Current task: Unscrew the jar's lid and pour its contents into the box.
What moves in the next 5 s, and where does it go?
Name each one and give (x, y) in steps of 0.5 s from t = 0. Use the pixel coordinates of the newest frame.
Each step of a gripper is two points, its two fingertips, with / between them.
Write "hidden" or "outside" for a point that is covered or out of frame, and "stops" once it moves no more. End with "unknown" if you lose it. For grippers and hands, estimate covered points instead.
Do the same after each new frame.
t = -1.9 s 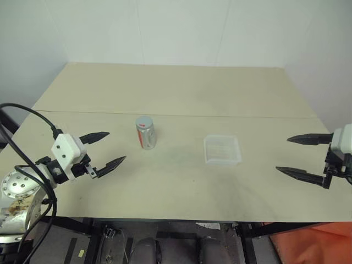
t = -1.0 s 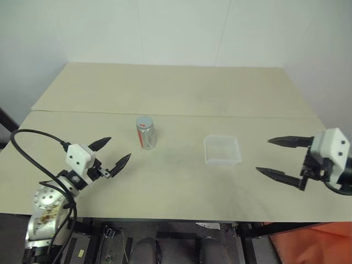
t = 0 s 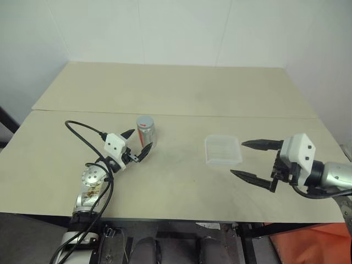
silver can-shaped jar: (147, 134) (147, 134) (147, 133) (160, 135) (172, 138) (186, 140) (189, 141) (189, 141) (188, 152) (189, 161) (188, 160)
grey lid with red mark: (145, 122) (145, 122) (146, 121) (159, 124) (172, 126) (186, 130) (189, 130) (189, 131) (188, 142) (198, 152) (198, 150)
left gripper: (135, 129)/(153, 142) (139, 124)/(157, 136) (143, 123)/(162, 133) (158, 127)/(174, 136) (173, 131)/(185, 140) (188, 134)/(199, 144) (191, 134)/(201, 144) (191, 135)/(201, 145) (194, 146)/(201, 158) (196, 153)/(202, 170) (194, 151)/(200, 168)
right gripper: (241, 144)/(230, 170) (241, 144)/(230, 169) (241, 145)/(230, 171) (224, 136)/(210, 160) (206, 126)/(190, 148) (193, 119)/(174, 138) (195, 118)/(174, 133) (191, 122)/(175, 132) (186, 131)/(175, 147) (191, 141)/(190, 162) (188, 140)/(191, 161)

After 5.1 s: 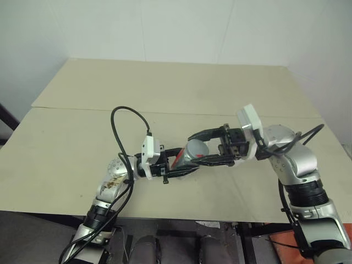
silver can-shaped jar: (188, 159) (188, 159) (188, 158) (189, 160) (194, 162) (188, 157) (182, 136) (181, 134) (182, 134) (181, 142) (183, 152)
grey lid with red mark: (197, 149) (195, 149) (191, 149) (191, 151) (195, 152) (190, 148) (183, 125) (183, 124) (183, 123) (181, 132) (183, 142)
left gripper: (194, 150)/(200, 167) (194, 150)/(200, 167) (193, 150)/(199, 167) (194, 152)/(200, 169) (198, 153)/(204, 171) (191, 149)/(199, 165) (180, 127)/(194, 137) (180, 125)/(194, 135) (180, 125)/(194, 135) (180, 133)/(194, 145) (184, 141)/(195, 156)
right gripper: (188, 139)/(190, 161) (186, 139)/(189, 161) (181, 140)/(185, 161) (180, 142)/(186, 164) (180, 136)/(186, 165) (196, 126)/(192, 154) (190, 114)/(169, 134) (191, 114)/(169, 131) (188, 116)/(171, 129) (183, 122)/(172, 140) (180, 132)/(177, 153)

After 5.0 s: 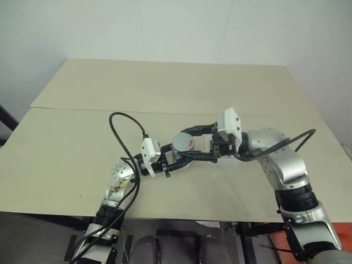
silver can-shaped jar: (183, 152) (188, 155) (189, 154) (190, 152) stops
grey lid with red mark: (183, 142) (189, 146) (190, 144) (190, 142) stops
left gripper: (184, 141)/(195, 156) (191, 145)/(201, 159) (192, 144)/(203, 159) (193, 144)/(203, 158) (191, 142)/(202, 156) stops
right gripper: (180, 132)/(177, 153) (182, 136)/(186, 158) (191, 128)/(193, 156) (198, 122)/(195, 151) (193, 120)/(186, 148) (189, 119)/(177, 144) (198, 122)/(187, 148) (202, 117)/(191, 145) (186, 120)/(174, 145) (194, 123)/(183, 148) (204, 126)/(193, 151)

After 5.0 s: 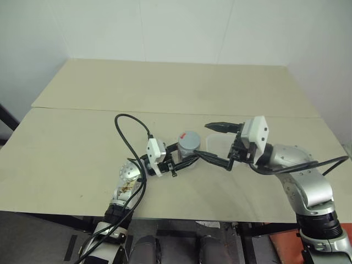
grey lid with red mark: (189, 140) (190, 142) (191, 142) (190, 142) (190, 143) (191, 144) (191, 143) (191, 140) (192, 135) (194, 130) (252, 162)
right gripper: (204, 126)/(193, 151) (201, 125)/(193, 154) (188, 122)/(179, 150) (193, 126)/(184, 152) (195, 128)/(187, 155) (193, 129)/(184, 154) (191, 131)/(184, 155) (192, 130)/(185, 150) (193, 125)/(186, 145) (195, 120)/(186, 140) (254, 155)/(243, 166)

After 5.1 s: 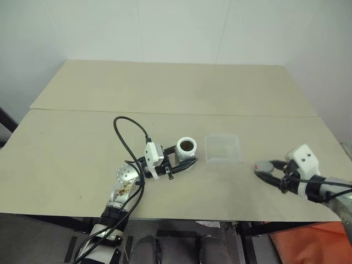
silver can-shaped jar: (186, 153) (185, 152) (198, 142) (216, 130) (223, 122) (212, 108) (191, 106) (188, 123) (187, 135) stops
grey lid with red mark: (263, 168) (263, 184) (264, 184) (266, 186) (267, 186) (266, 186) (264, 184) stops
left gripper: (188, 144)/(198, 159) (187, 143)/(197, 157) (202, 135)/(210, 145) (223, 126)/(228, 131) (231, 118)/(235, 120) (214, 104)/(223, 105) (187, 101)/(203, 107) (183, 117)/(201, 127) (177, 128)/(196, 139) (160, 130)/(179, 144) (142, 133)/(158, 153)
right gripper: (266, 162)/(254, 172) (271, 179)/(254, 190) (279, 165)/(260, 178) (289, 150)/(266, 165) (292, 144)/(267, 160) (288, 144)/(263, 159) (279, 144)/(257, 159) (275, 148)/(253, 162) (273, 150)/(252, 164) (274, 152)/(254, 169) (277, 158)/(261, 178)

